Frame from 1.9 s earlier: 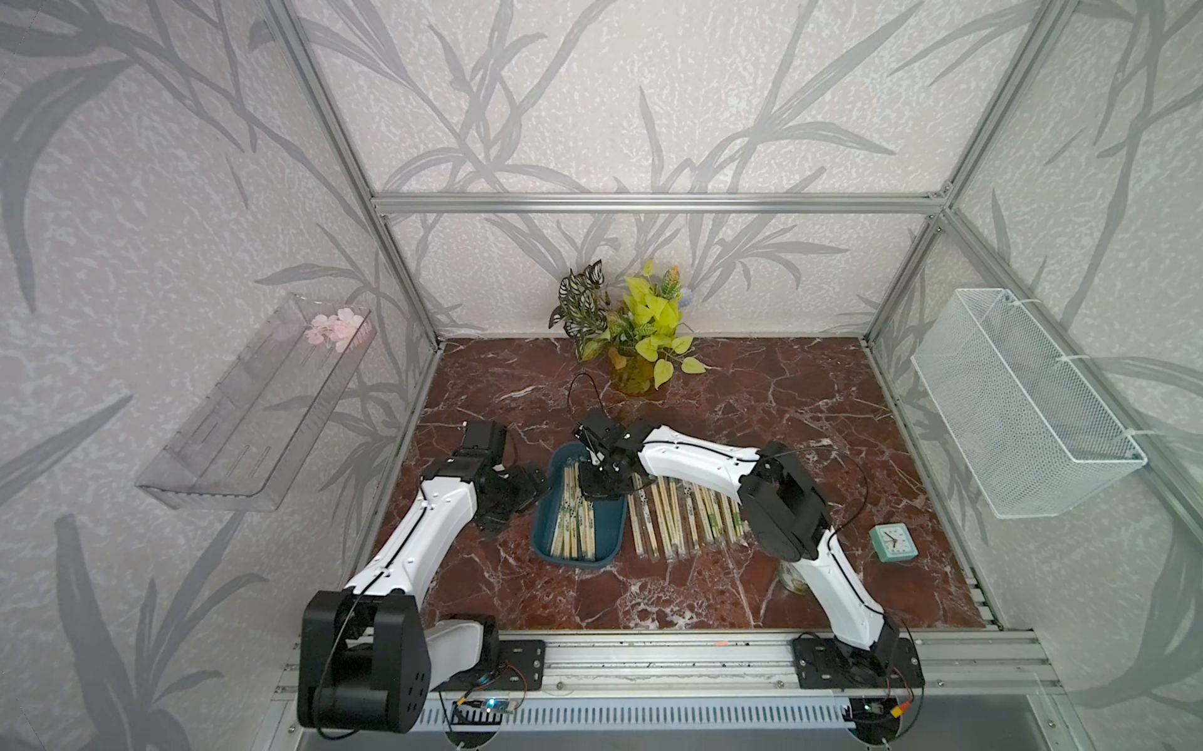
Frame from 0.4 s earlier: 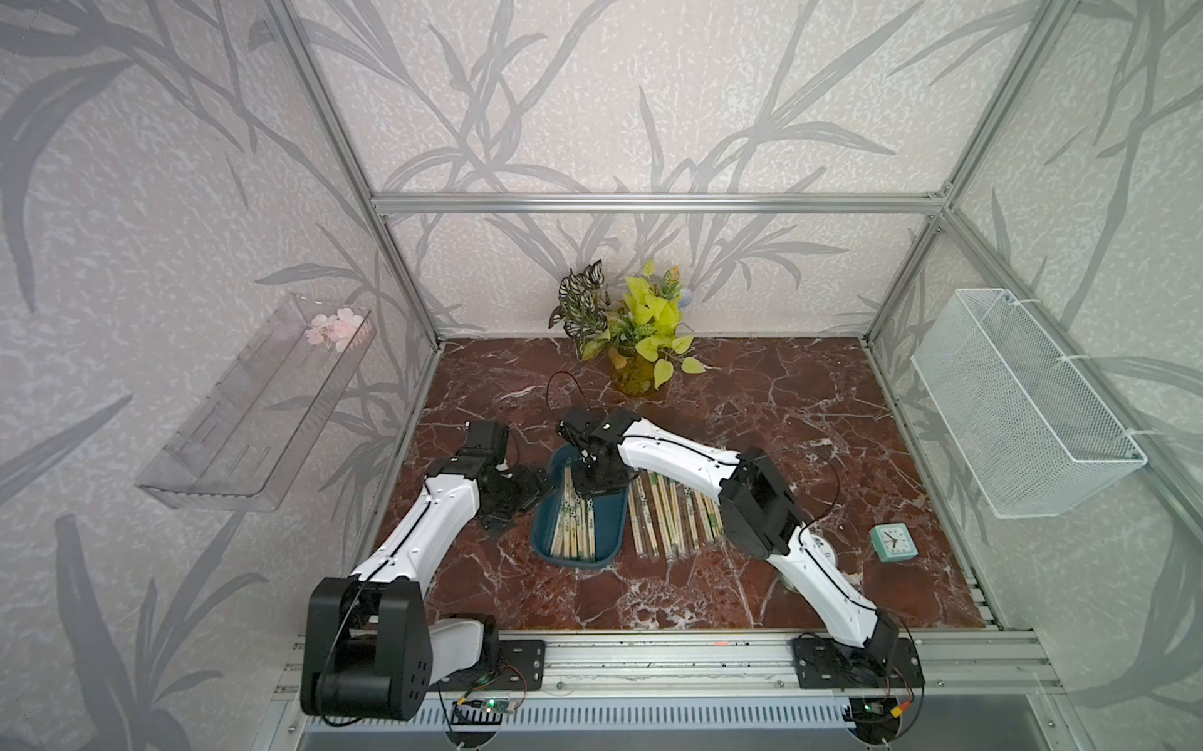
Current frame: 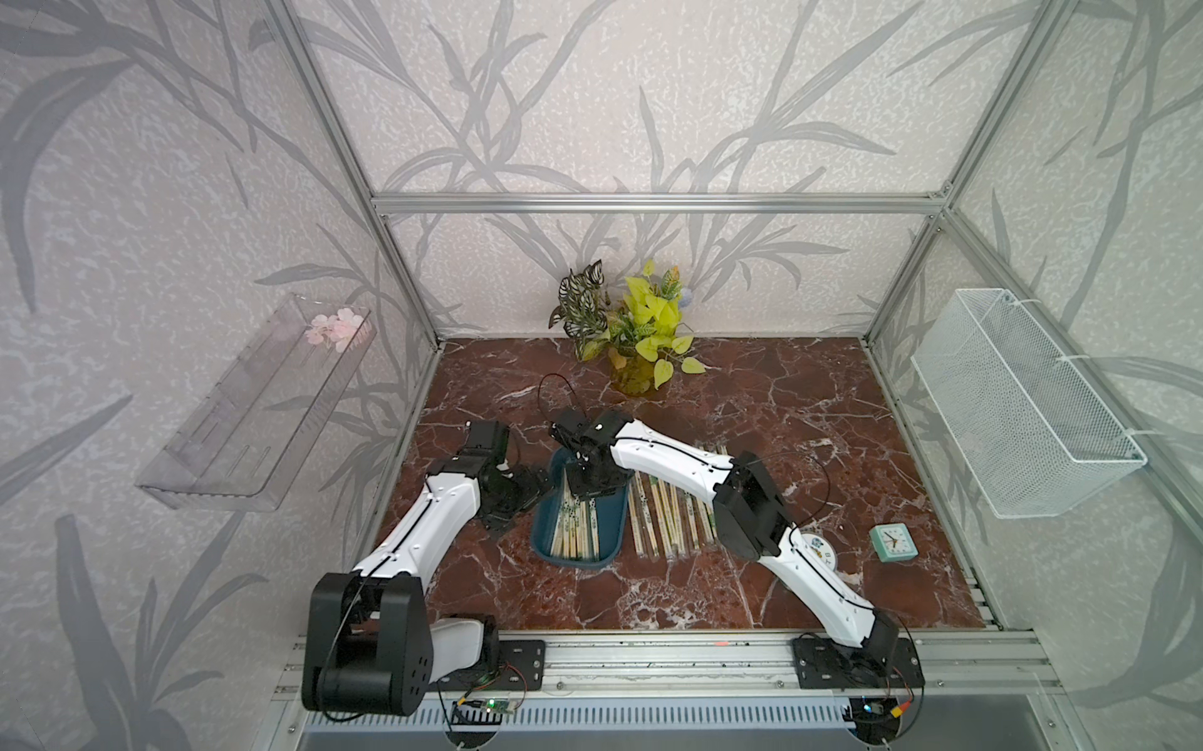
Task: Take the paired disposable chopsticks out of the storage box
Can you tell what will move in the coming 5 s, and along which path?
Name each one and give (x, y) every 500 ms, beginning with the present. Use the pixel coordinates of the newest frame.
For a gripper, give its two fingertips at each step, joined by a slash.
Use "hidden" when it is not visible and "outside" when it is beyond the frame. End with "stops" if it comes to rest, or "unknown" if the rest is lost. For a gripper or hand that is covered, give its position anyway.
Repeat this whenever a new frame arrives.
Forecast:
wrapped disposable chopstick pair: (590, 514) (594, 513) (594, 513) (594, 513) (594, 513) (596, 513) (598, 511) (599, 510) (598, 499) (614, 481) (677, 472)
robot's right gripper: (582, 498)/(594, 496) (587, 499)/(600, 496) (589, 496)/(602, 493) (595, 500)/(608, 497) (595, 504)/(607, 500) (594, 508)/(606, 504) (597, 512)/(604, 510) (598, 509)/(600, 509) (596, 490)/(598, 490) (596, 467)/(599, 466) (667, 451)/(670, 451)

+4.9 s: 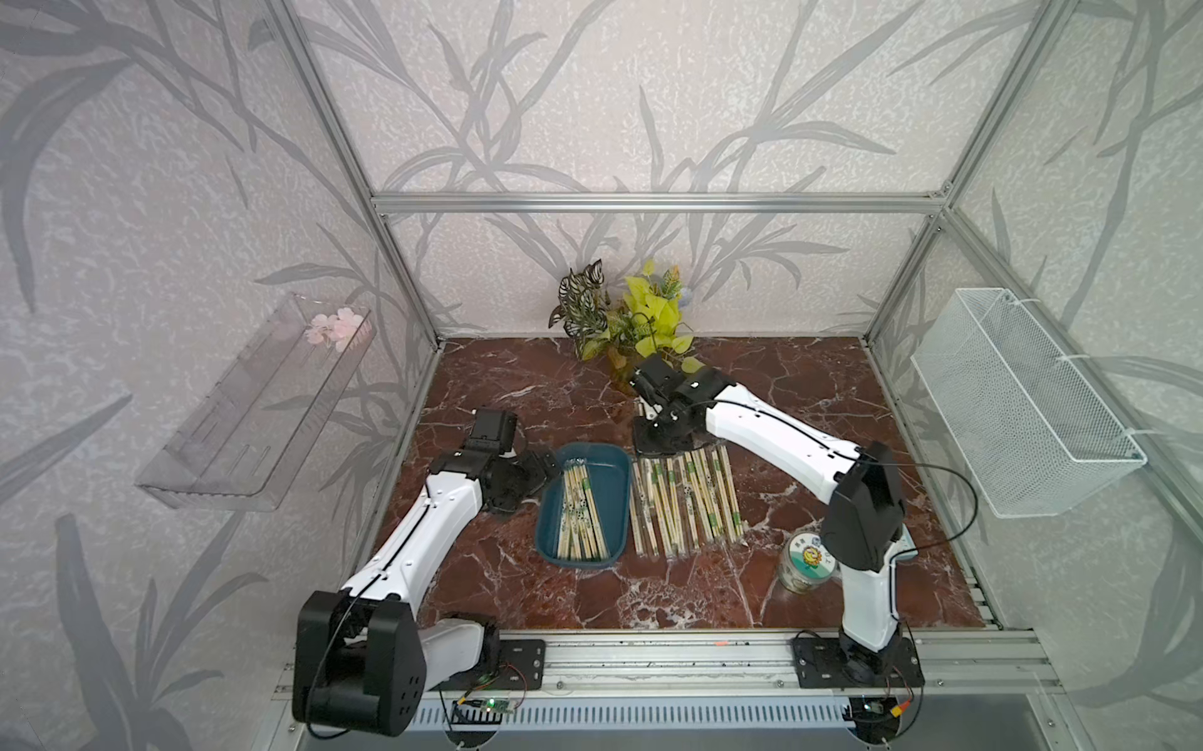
wrapped disposable chopstick pair: (664, 471) (728, 475) (735, 481) (742, 486) stops
robot's left gripper: (524, 503)/(562, 472) (543, 495)/(583, 467) (549, 490)/(589, 464) (550, 484)/(590, 458) (545, 478)/(587, 452) (513, 484)/(554, 454) (495, 496)/(533, 461) (495, 505)/(532, 469) stops
robot's right gripper: (644, 452)/(647, 452) (721, 461)/(724, 461) (737, 472)/(739, 471) (735, 482)/(745, 481) (728, 471)/(743, 471) (662, 473)/(678, 472) (596, 494)/(612, 489) (588, 509)/(603, 502) (587, 507)/(601, 500) (586, 509)/(599, 502) (590, 508)/(594, 506)

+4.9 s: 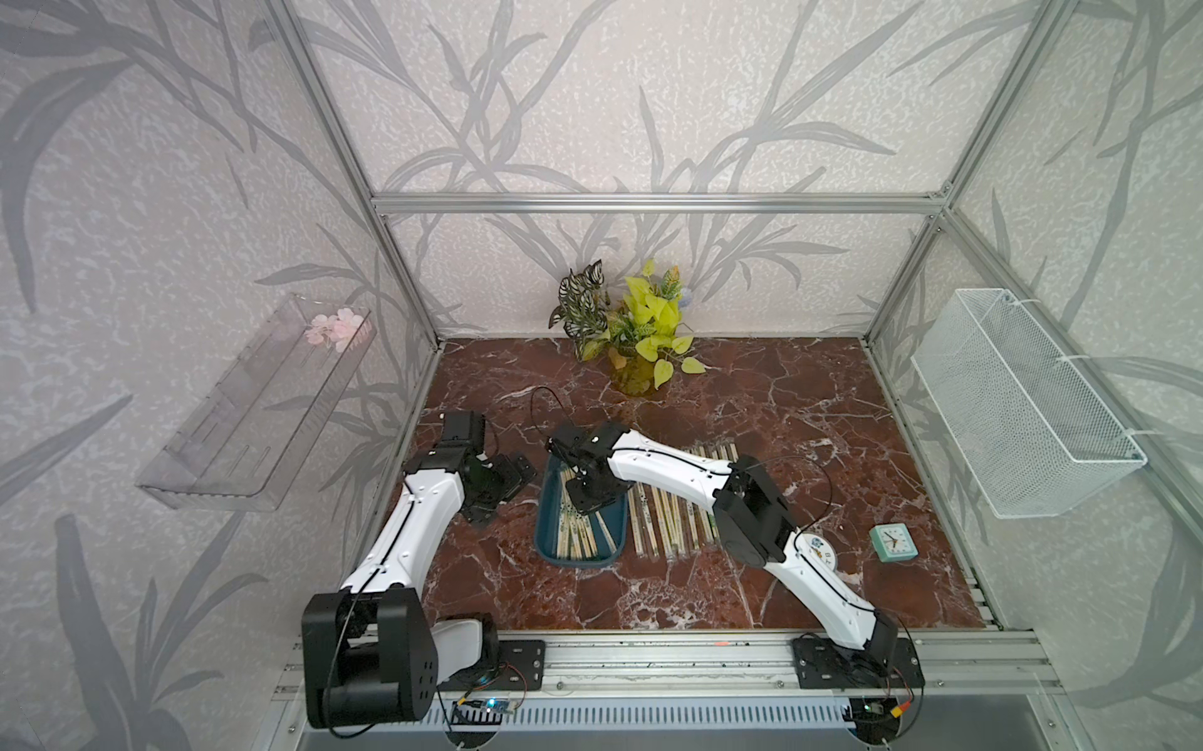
wrapped disposable chopstick pair: (600, 511) (597, 508) (597, 495) (639, 474) (708, 464) (746, 463) (754, 479) stops
robot's left gripper: (498, 512)/(535, 476) (499, 512)/(536, 476) (500, 510)/(536, 474) (502, 501)/(537, 466) (515, 499)/(552, 465) (525, 497)/(563, 465) (527, 494)/(564, 462) (526, 494)/(564, 462) (522, 495)/(560, 464) (507, 502)/(544, 468) (502, 504)/(537, 468)
robot's right gripper: (590, 508)/(594, 506) (590, 505)/(593, 504) (586, 485)/(589, 484) (618, 452)/(621, 452) (709, 452)/(712, 452) (744, 449)/(747, 449) (751, 470)/(754, 470) (744, 476)/(760, 474) (710, 449)/(727, 449) (618, 468)/(635, 465) (587, 497)/(603, 492)

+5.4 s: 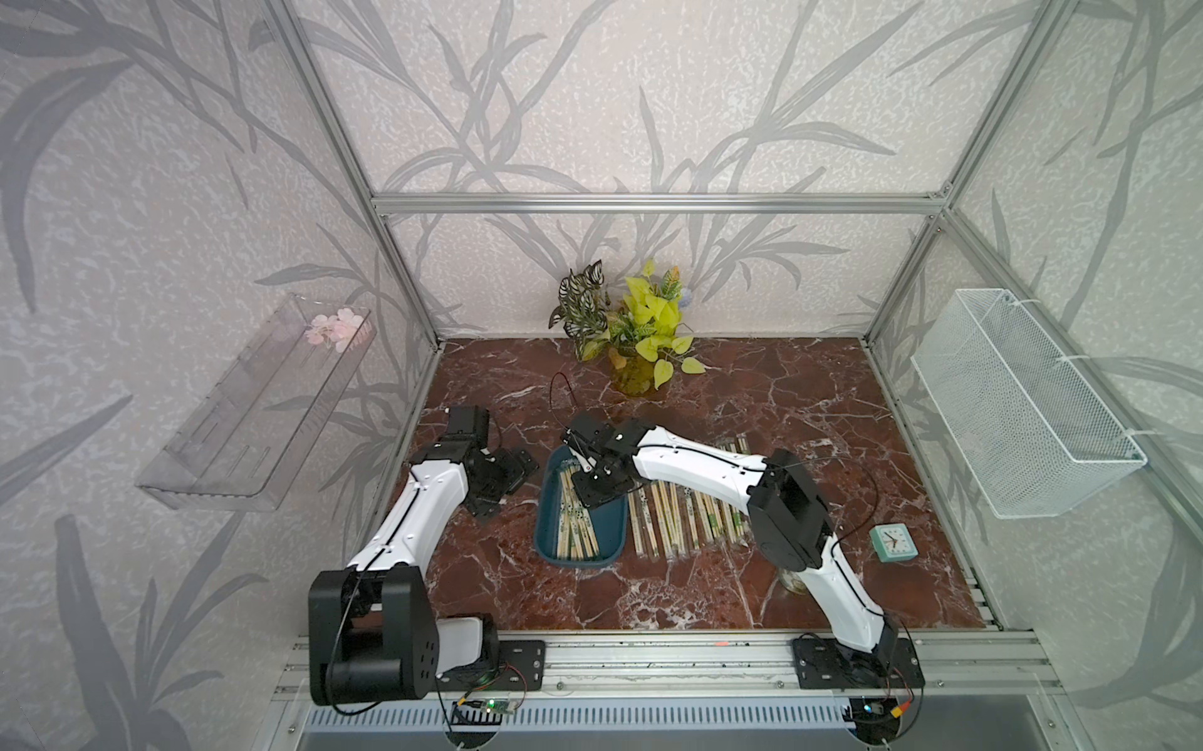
robot's right gripper: (581, 503)/(597, 497) (581, 510)/(596, 503) (579, 511)/(593, 504) (581, 506)/(585, 504) (583, 503)/(587, 501) (586, 487)/(589, 485) (580, 470)/(588, 468) (580, 497)/(595, 492) (581, 506)/(593, 502) (585, 505)/(588, 504) (586, 497)/(589, 496)

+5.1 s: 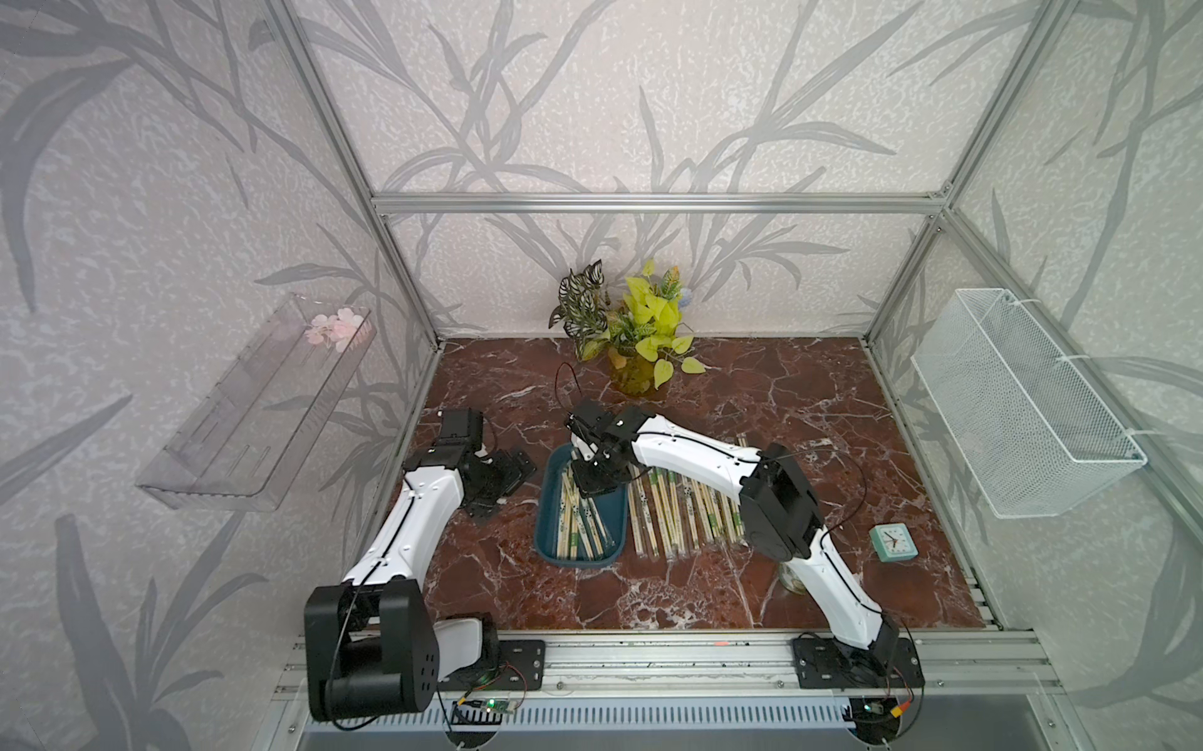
wrapped disposable chopstick pair: (594, 501) (659, 478) (724, 454) (737, 460) (751, 466) (761, 471) stops
robot's left gripper: (500, 506)/(536, 471) (505, 504)/(539, 468) (523, 498)/(558, 464) (535, 494)/(571, 462) (537, 491)/(573, 459) (537, 491)/(573, 459) (534, 493)/(571, 462) (512, 498)/(549, 464) (497, 504)/(532, 467) stops
robot's right gripper: (586, 493)/(588, 493) (605, 462)/(608, 462) (694, 445)/(697, 445) (746, 439)/(749, 439) (758, 454)/(761, 454) (756, 465)/(768, 464) (743, 443)/(757, 445) (636, 455)/(650, 453) (582, 497)/(596, 492) (583, 509)/(596, 503) (581, 509)/(593, 503)

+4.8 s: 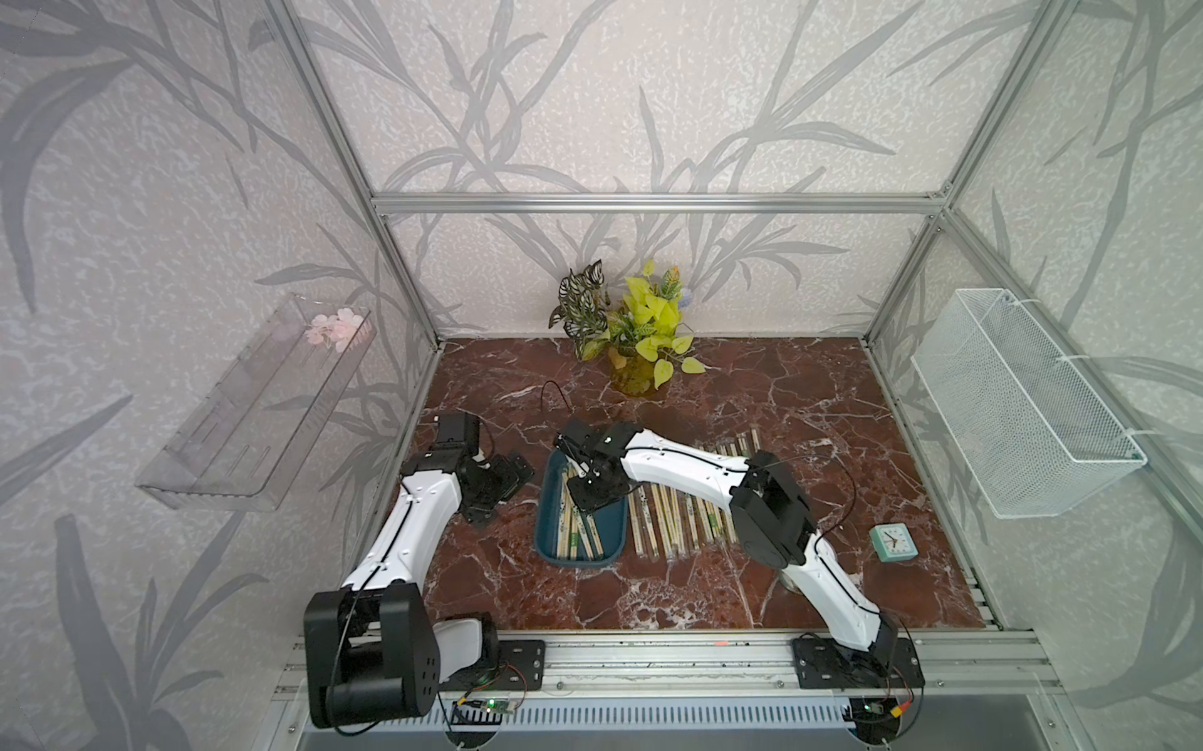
wrapped disposable chopstick pair: (586, 509) (589, 507) (590, 507) (592, 505) (594, 490) (635, 466) (710, 439) (763, 434) (774, 452) stops
robot's left gripper: (499, 512)/(534, 475) (499, 513)/(533, 476) (499, 514)/(533, 477) (499, 513)/(533, 476) (498, 511)/(533, 474) (505, 503)/(539, 467) (534, 491)/(570, 460) stops
robot's right gripper: (581, 509)/(595, 503) (582, 510)/(592, 505) (584, 508)/(588, 506) (586, 499)/(590, 497) (587, 477)/(591, 476) (617, 448)/(622, 447) (703, 427)/(707, 428) (760, 428)/(765, 428) (772, 444)/(777, 444) (769, 454)/(780, 453) (757, 439)/(772, 440)

